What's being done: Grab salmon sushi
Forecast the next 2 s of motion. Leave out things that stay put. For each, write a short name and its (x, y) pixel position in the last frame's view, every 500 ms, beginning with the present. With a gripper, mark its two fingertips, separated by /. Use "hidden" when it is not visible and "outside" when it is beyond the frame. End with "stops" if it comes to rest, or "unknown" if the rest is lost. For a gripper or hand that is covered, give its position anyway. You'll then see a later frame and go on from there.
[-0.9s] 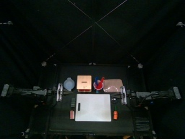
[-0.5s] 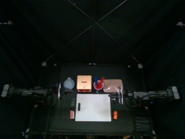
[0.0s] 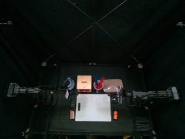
robot's left gripper: (78, 94)/(78, 94) (74, 92)/(74, 92) (72, 96)/(72, 96) (73, 107)/(73, 107) (68, 111)/(74, 113)

